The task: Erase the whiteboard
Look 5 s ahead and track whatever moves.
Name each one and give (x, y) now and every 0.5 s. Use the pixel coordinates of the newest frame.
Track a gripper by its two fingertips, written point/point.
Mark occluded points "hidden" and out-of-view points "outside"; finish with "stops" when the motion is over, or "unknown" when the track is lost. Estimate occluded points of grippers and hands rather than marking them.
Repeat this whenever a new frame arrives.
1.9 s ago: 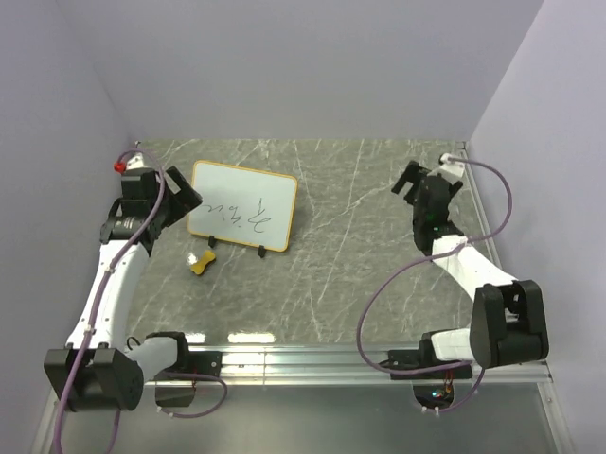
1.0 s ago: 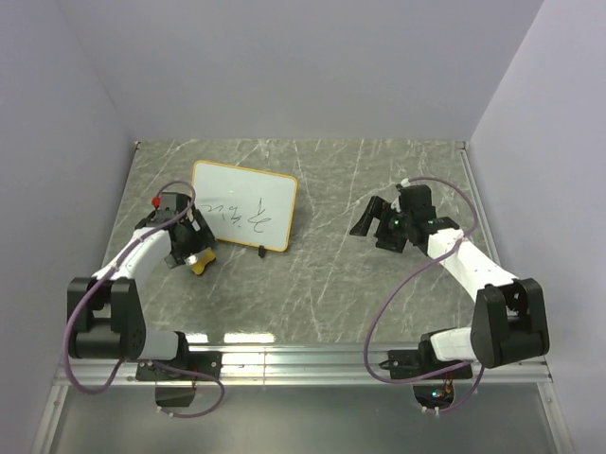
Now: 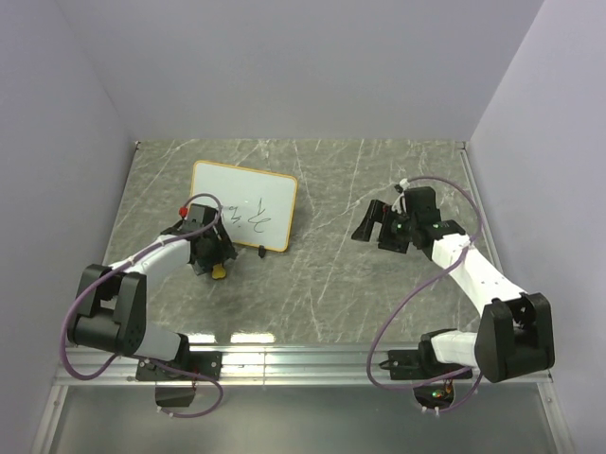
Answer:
yellow bone-shaped eraser: (219, 268) (224, 264) (227, 246) (232, 245) (255, 236) (281, 212) (244, 215) (259, 221) (242, 226) (231, 228) (239, 209)
robot's left gripper: (212, 269)/(234, 257) (224, 262)/(225, 262) (226, 242)/(227, 241) (229, 240)/(230, 240) (256, 233)/(256, 233) (282, 207)/(282, 207) (245, 214)/(245, 213) (256, 217)/(257, 217) (263, 220)/(264, 220) (230, 225)/(231, 225) (247, 202)/(247, 201)
robot's right gripper: (354, 236)/(378, 245) (323, 177)/(340, 186) (284, 184)/(298, 195) (277, 191)/(286, 195) (279, 191)/(279, 191) (283, 194)/(284, 194) (286, 195)/(287, 196) stops

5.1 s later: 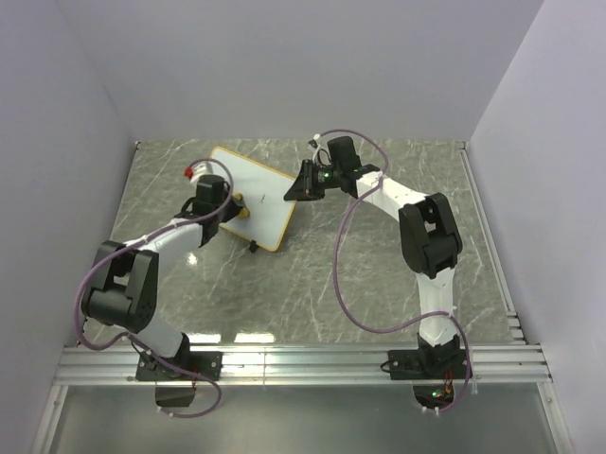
yellow-framed whiteboard: (247, 198) (248, 198) (251, 201) (252, 198) (253, 193) (255, 189) stops
yellow bone-shaped eraser: (241, 206) (226, 215) (227, 189) (225, 194) (225, 198) (223, 194) (230, 177) (215, 177) (247, 156) (228, 164) (226, 164)
robot's left gripper: (239, 204)/(240, 203) (229, 212)/(229, 212) (226, 186)/(227, 186) (236, 194)/(236, 194) (241, 194)/(241, 193) (223, 192)/(224, 191) (238, 172)/(239, 172) (214, 177)/(215, 176) (248, 154)/(249, 153) (230, 163)/(231, 163) (227, 163)/(227, 163)
robot's right gripper: (286, 199)/(288, 199) (286, 199)/(288, 200) (290, 205)/(291, 205) (290, 203)/(291, 204) (286, 200)/(287, 201) (286, 200)/(287, 200) (283, 200)/(283, 200) (282, 206)/(283, 206) (282, 209)/(283, 209) stops

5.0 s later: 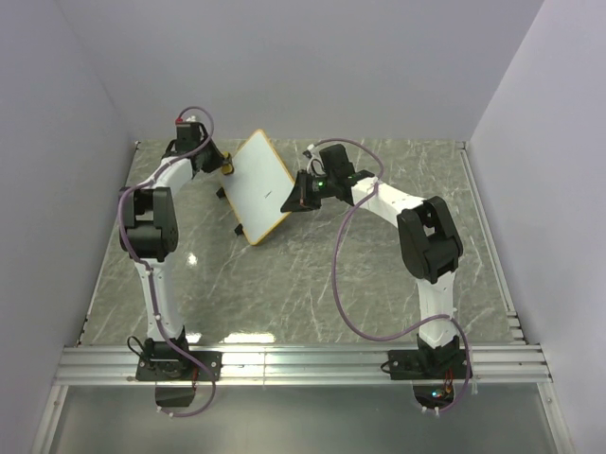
yellow bone-shaped eraser: (226, 164) (257, 166) (280, 188) (269, 187) (258, 185) (238, 169) (208, 149) (198, 206) (202, 239) (206, 246) (207, 246)
robot's left gripper: (228, 162)/(228, 162) (260, 165)/(260, 164) (281, 187)/(282, 187) (254, 178)/(255, 177) (257, 183)/(258, 183) (269, 184)/(270, 184) (227, 155)/(228, 154) (196, 212)/(197, 212) (199, 239)/(200, 238) (188, 255)/(214, 238) (179, 219)/(206, 203)
robot's right gripper: (282, 211)/(282, 211) (279, 212)/(279, 212) (277, 215)/(277, 215) (278, 216)/(278, 217) (278, 217)/(278, 217) (277, 217)/(278, 217) (275, 216)/(275, 216) (266, 206)/(272, 209) (272, 200)/(289, 209) (324, 212)/(343, 221) (355, 195)/(380, 201)

